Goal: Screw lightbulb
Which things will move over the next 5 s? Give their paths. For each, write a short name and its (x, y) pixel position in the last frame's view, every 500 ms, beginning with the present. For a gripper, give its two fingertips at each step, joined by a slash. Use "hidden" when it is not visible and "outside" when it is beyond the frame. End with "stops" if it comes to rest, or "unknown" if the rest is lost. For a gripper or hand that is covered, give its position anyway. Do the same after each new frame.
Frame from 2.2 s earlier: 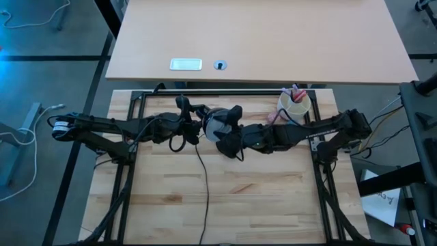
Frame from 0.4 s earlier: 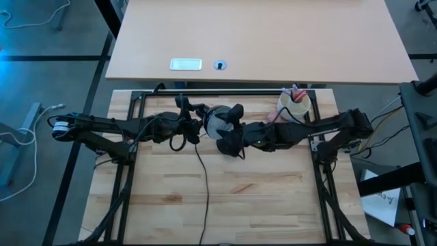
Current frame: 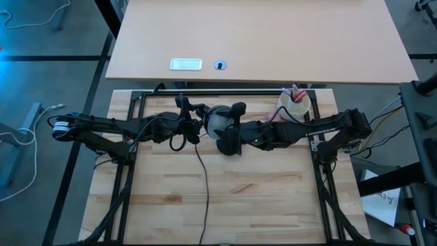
robot's right gripper: (214, 129)/(217, 113) (211, 126)/(220, 114) (218, 127)/(218, 111) (217, 130)/(216, 115) (215, 125)/(219, 112) (213, 121)/(221, 113) (212, 119)/(222, 115) (216, 132)/(220, 116) (218, 132)/(217, 116) (219, 130)/(215, 117) (215, 130)/(212, 116)

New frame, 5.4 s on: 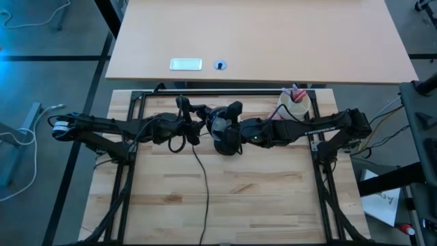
robot's right gripper: (213, 131)/(214, 115) (211, 127)/(217, 112) (210, 123)/(219, 111) (213, 132)/(217, 113) (216, 131)/(214, 114) (216, 129)/(214, 114) (211, 125)/(217, 110) (209, 123)/(218, 112) (212, 127)/(217, 108) (218, 131)/(216, 115) (215, 131)/(217, 115)

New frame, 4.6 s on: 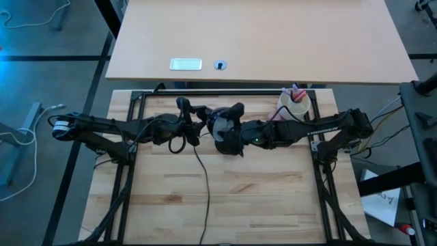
robot's left gripper: (206, 107)/(208, 119) (207, 110)/(209, 122) (207, 110)/(209, 122) (207, 109)/(209, 122) (208, 108)/(210, 121) (205, 92)/(209, 106) (195, 103)/(198, 118) (184, 140)/(187, 156) (194, 156)/(195, 173) (189, 120)/(195, 137) (200, 100)/(202, 117)
robot's right gripper: (218, 132)/(217, 115) (215, 130)/(217, 116) (212, 129)/(219, 115) (211, 129)/(221, 118) (230, 136)/(237, 116) (259, 137)/(266, 119) (253, 159)/(258, 141) (235, 175)/(238, 151) (233, 157)/(235, 132) (225, 136)/(232, 120) (226, 134)/(233, 119)

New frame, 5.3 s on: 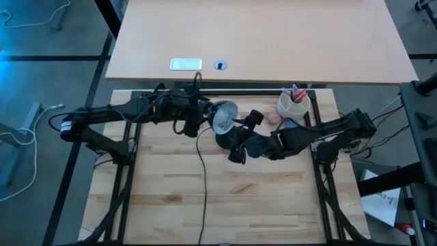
robot's left gripper: (210, 100)/(209, 117) (213, 103)/(212, 119) (213, 105)/(213, 118) (215, 110)/(213, 123) (214, 111)/(212, 124) (213, 111)/(212, 124) (213, 108)/(213, 121) (213, 103)/(212, 116) stops
robot's right gripper: (224, 135)/(232, 120) (219, 126)/(225, 111) (216, 123)/(222, 109) (219, 125)/(222, 113) (223, 122)/(218, 118) (226, 122)/(218, 117) (226, 131)/(228, 116) (222, 119)/(230, 121) (221, 111)/(227, 115) (218, 113)/(225, 115) (218, 114)/(223, 106)

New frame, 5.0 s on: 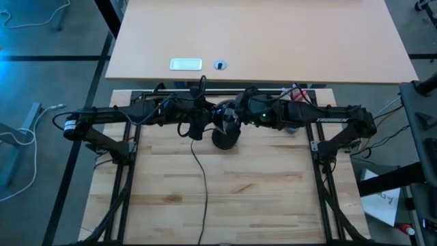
black desk lamp: (223, 122) (223, 121) (223, 120) (223, 118) (225, 116) (228, 115) (231, 116) (231, 119) (229, 124) (226, 123) (223, 118)
white lightbulb: (228, 118) (229, 116) (230, 115) (232, 113) (233, 112) (235, 112) (236, 113) (237, 114) (237, 117) (240, 111) (246, 103)
robot's right gripper: (218, 114)/(223, 106) (225, 116)/(220, 110) (229, 124)/(221, 117) (228, 121)/(237, 107) (229, 106)/(237, 110) (227, 108)/(235, 113) (224, 111)/(231, 113) (226, 115)/(231, 109) (230, 118)/(227, 110) (237, 116)/(234, 111) (260, 109)/(260, 102)

